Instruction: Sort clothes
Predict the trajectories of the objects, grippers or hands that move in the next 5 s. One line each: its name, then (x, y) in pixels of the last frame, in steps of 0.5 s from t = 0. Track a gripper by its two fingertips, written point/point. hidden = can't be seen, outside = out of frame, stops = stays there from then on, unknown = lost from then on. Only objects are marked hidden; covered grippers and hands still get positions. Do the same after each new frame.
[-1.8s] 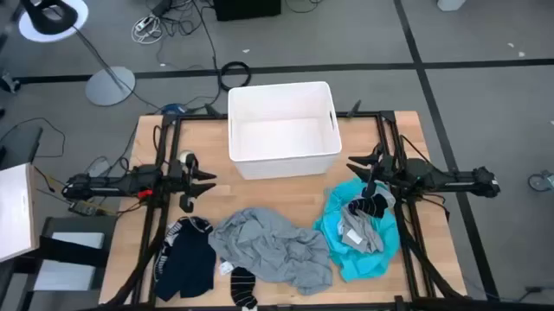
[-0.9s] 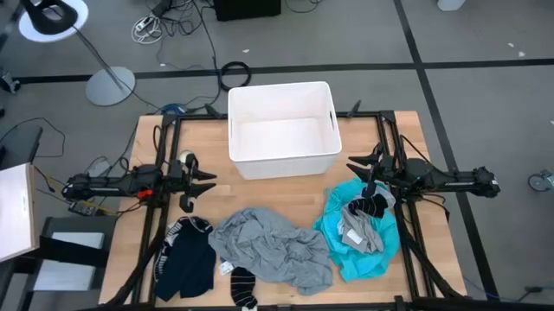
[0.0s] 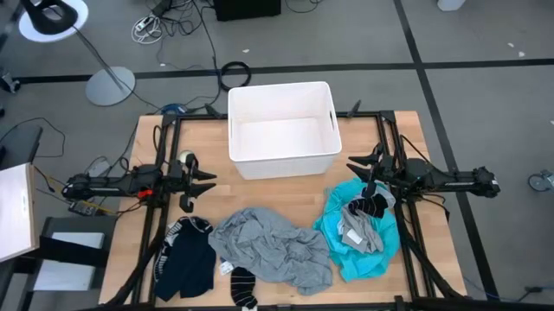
large grey shirt: (273, 249) (273, 249) (273, 249) (273, 249) (273, 249) (273, 249) (273, 249) (273, 249) (273, 249) (273, 249) (273, 223)
robot's left gripper: (217, 177)/(216, 185) (217, 177)/(216, 185) (217, 177)/(216, 185) (217, 177)/(216, 185) (217, 177)/(216, 184) (211, 168)/(210, 175) (225, 173)/(224, 181) (252, 199)/(250, 208) (259, 223)/(258, 231) (259, 230)/(259, 231) (271, 206)/(271, 206)

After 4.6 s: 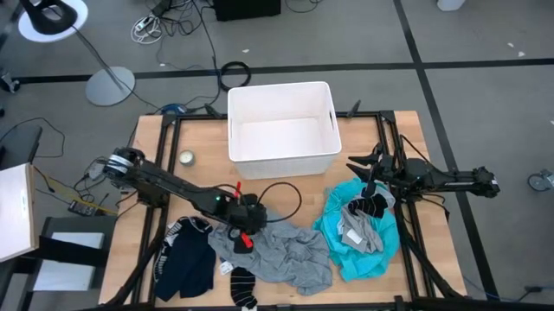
large grey shirt: (273, 249) (273, 217) (273, 185) (273, 154) (276, 169) (279, 181) (279, 181) (279, 181) (279, 181) (284, 179) (284, 171)
robot's left gripper: (261, 229)/(261, 229) (274, 194)/(274, 194) (251, 63)/(251, 63) (251, 53)/(251, 53) (264, 106)/(265, 108) (259, 113)/(261, 122) (275, 183)/(274, 194) (275, 193)/(275, 202) (265, 196)/(265, 199) (284, 190)/(284, 191) (276, 71)/(276, 71)

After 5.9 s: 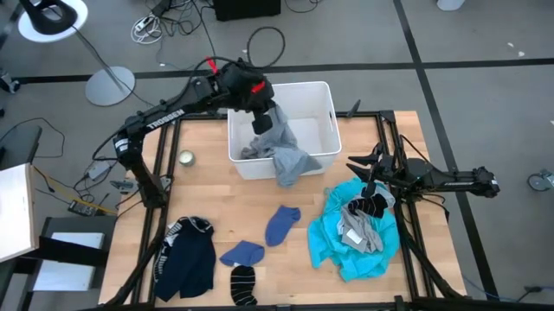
large grey shirt: (280, 149) (281, 151) (282, 153) (284, 155) (292, 147) (291, 134) (287, 140) stops
robot's left gripper: (274, 103)/(274, 105) (273, 110)/(275, 119) (285, 138)/(286, 148) (294, 150)/(294, 155) (299, 141)/(299, 142) (290, 100)/(290, 100) (286, 106)/(288, 113) (285, 121)/(286, 129) (298, 122)/(299, 129) (289, 135)/(290, 143) (259, 157)/(260, 165)
robot's right gripper: (347, 164)/(348, 158) (347, 164)/(348, 158) (347, 164)/(348, 158) (347, 164)/(348, 158) (347, 164)/(348, 158) (347, 164)/(348, 158) (347, 163)/(348, 158) (365, 152)/(367, 145) (371, 167)/(372, 164) (370, 189)/(370, 186) (362, 206)/(362, 203)

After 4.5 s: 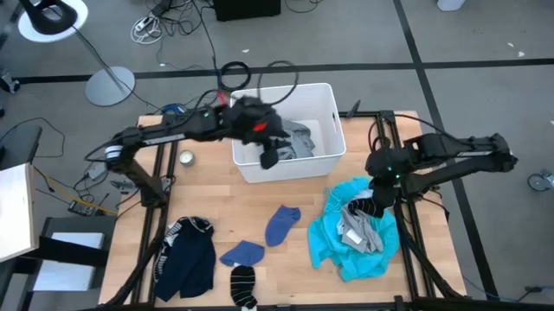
black striped sock: (369, 206) (369, 206) (369, 206) (367, 205) (344, 177) (314, 128) (305, 132) (301, 149) stops
blue sock: (280, 225) (280, 225) (280, 225) (280, 225) (280, 225) (280, 225) (281, 224) (281, 224) (280, 213) (270, 168) (260, 137)
robot's left gripper: (289, 135)/(290, 143) (259, 157)/(260, 165) (256, 176)/(257, 184) (252, 196)/(253, 203) (267, 209)/(268, 216) (286, 218)/(286, 225) (286, 220)/(286, 223) (282, 220)/(282, 220) (282, 212)/(282, 212) (270, 167)/(270, 167) (253, 119)/(255, 121)
robot's right gripper: (370, 189)/(370, 186) (362, 206)/(362, 203) (357, 203)/(358, 197) (357, 203)/(357, 203) (343, 174)/(343, 174) (317, 115)/(318, 113) (319, 122)/(326, 109) (358, 153)/(365, 140) (353, 187)/(358, 175) (336, 210)/(338, 198) (334, 210)/(335, 198)

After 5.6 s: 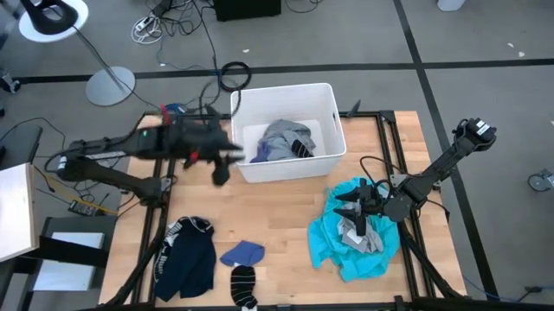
blue sock: (243, 254) (243, 254) (243, 254) (252, 216) (260, 179) (266, 125) (274, 124) (273, 150) stops
grey sock: (353, 228) (353, 228) (353, 228) (353, 228) (353, 228) (353, 228) (353, 228) (353, 228) (353, 226) (363, 210) (346, 174)
robot's left gripper: (243, 149)/(245, 157) (239, 212)/(240, 220) (242, 239)/(243, 246) (244, 250)/(244, 250) (251, 208)/(251, 208) (261, 124)/(261, 124) (266, 116)/(268, 119) (260, 116)/(263, 124) (237, 149)/(239, 159) (229, 199)/(230, 207) (232, 224)/(232, 233)
robot's right gripper: (334, 210)/(335, 198) (334, 210)/(335, 198) (333, 210)/(335, 198) (333, 210)/(334, 198) (333, 210)/(334, 198) (333, 209)/(335, 197) (341, 208)/(342, 194) (351, 224)/(355, 212) (350, 221)/(352, 217) (367, 197)/(367, 196) (350, 161)/(350, 161)

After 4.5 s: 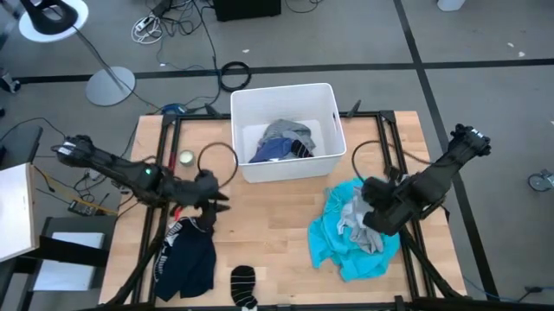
grey sock: (363, 210) (346, 174) (316, 157) (287, 141) stops
black striped sock: (243, 287) (243, 287) (243, 287) (243, 287) (243, 287) (240, 286) (239, 256) (247, 184) (255, 113) hidden hidden
robot's left gripper: (229, 199)/(230, 207) (232, 224)/(232, 233) (237, 231)/(237, 240) (237, 231)/(238, 240) (237, 245)/(236, 254) (242, 265)/(241, 274) (241, 233)/(241, 233) (249, 146)/(249, 146) (253, 105)/(255, 109) (252, 115)/(256, 125) (249, 128)/(252, 138)
robot's right gripper: (367, 197)/(367, 196) (350, 161)/(350, 161) (313, 119)/(313, 119) (289, 116)/(292, 110) (315, 143)/(318, 133) (318, 173)/(319, 162) (319, 188)/(320, 178) (313, 218)/(313, 209) (317, 221)/(318, 213) (348, 219)/(352, 214) (366, 224)/(370, 220)

